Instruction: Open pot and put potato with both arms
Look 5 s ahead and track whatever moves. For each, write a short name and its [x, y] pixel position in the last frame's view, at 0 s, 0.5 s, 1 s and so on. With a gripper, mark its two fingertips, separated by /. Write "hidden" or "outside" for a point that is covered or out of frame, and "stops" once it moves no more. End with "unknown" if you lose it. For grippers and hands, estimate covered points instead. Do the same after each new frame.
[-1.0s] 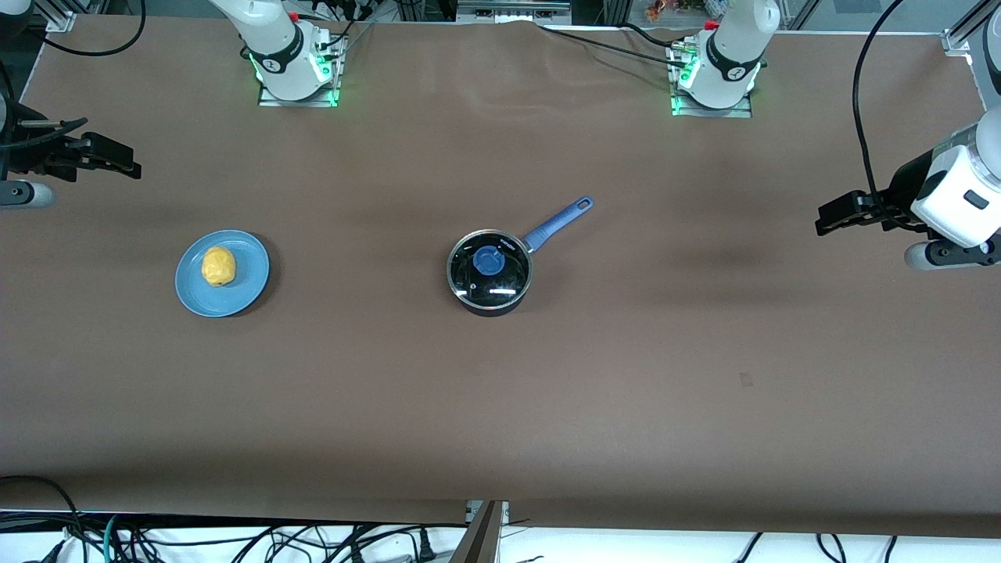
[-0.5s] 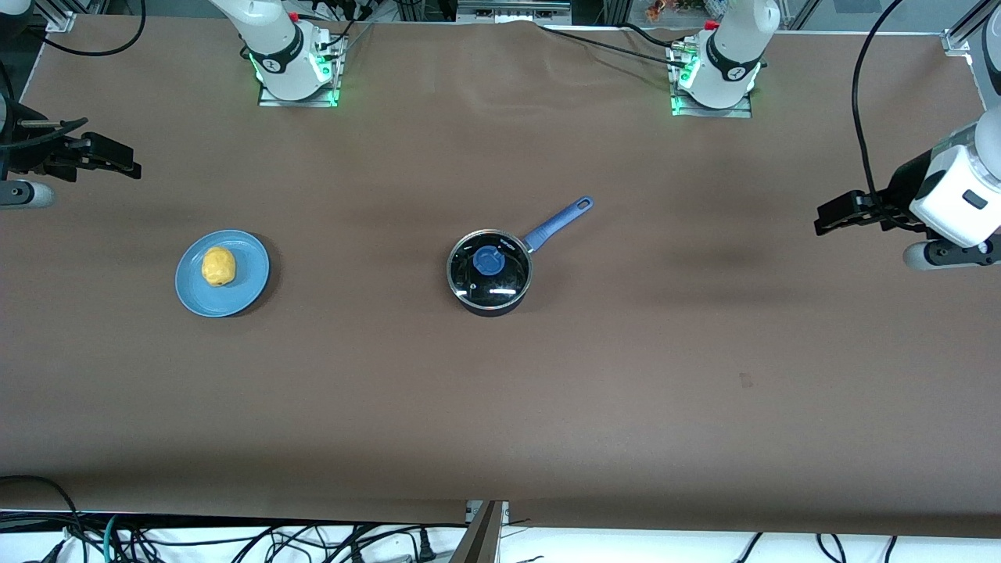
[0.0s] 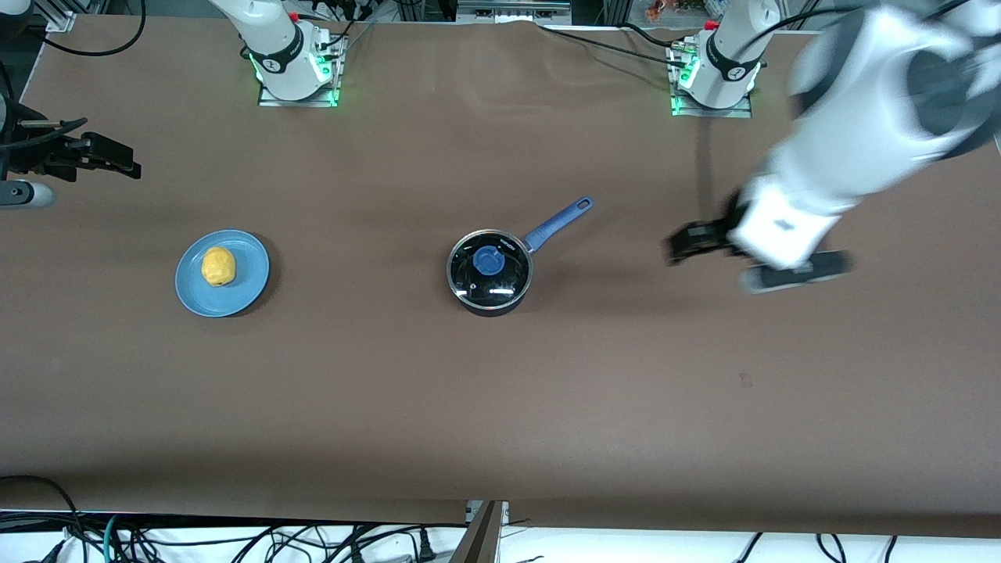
glass lid with blue knob: [490, 269] [490, 269] [490, 269] [490, 269] [490, 269] [490, 269] [613, 314] [728, 330] [760, 328] stops
yellow potato: [219, 266] [219, 266] [219, 266] [219, 266] [219, 266] [219, 266] [219, 266] [219, 266] [219, 266] [218, 268] [243, 265]
robot's left gripper: [666, 260]/[718, 250] [516, 276]/[564, 264] [464, 267]/[509, 260] [461, 267]/[505, 261] [470, 265]/[501, 261] [472, 264]/[502, 260] [588, 304]/[622, 305] [728, 325]/[759, 332] [757, 320]/[786, 328] [755, 316]/[793, 327] [809, 281]/[860, 293]
robot's right gripper: [77, 176]/[136, 173] [77, 176]/[136, 173] [79, 173]/[137, 170] [79, 173]/[137, 170] [79, 173]/[137, 170] [79, 172]/[137, 170] [74, 172]/[133, 171] [84, 215]/[137, 218] [162, 252]/[206, 254] [191, 263]/[231, 264] [205, 271]/[231, 271]

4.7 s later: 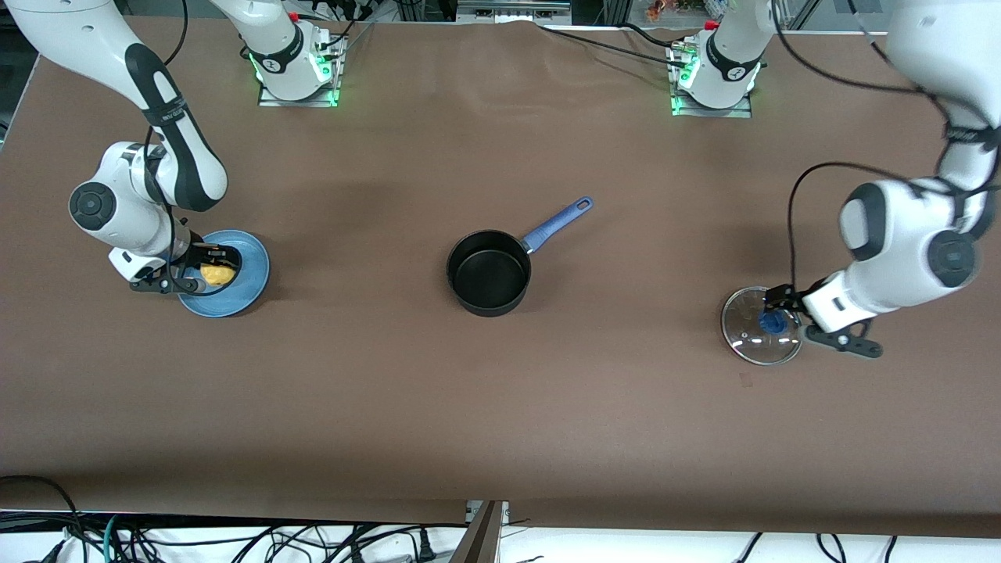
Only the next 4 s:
yellow potato: [217, 269] [256, 262] [295, 256] [398, 261] [478, 270] [495, 275] stops
robot's left gripper: [767, 309]/[810, 322] [831, 258]/[887, 267] [849, 224]/[910, 230] [838, 220]/[899, 222] stops
robot's right gripper: [198, 265]/[235, 266] [206, 269]/[234, 269] [247, 254]/[276, 261] [397, 251]/[421, 269] [477, 261]/[498, 279] [480, 263]/[505, 283] [444, 253]/[478, 282] [260, 234]/[308, 259] [101, 240]/[156, 243]

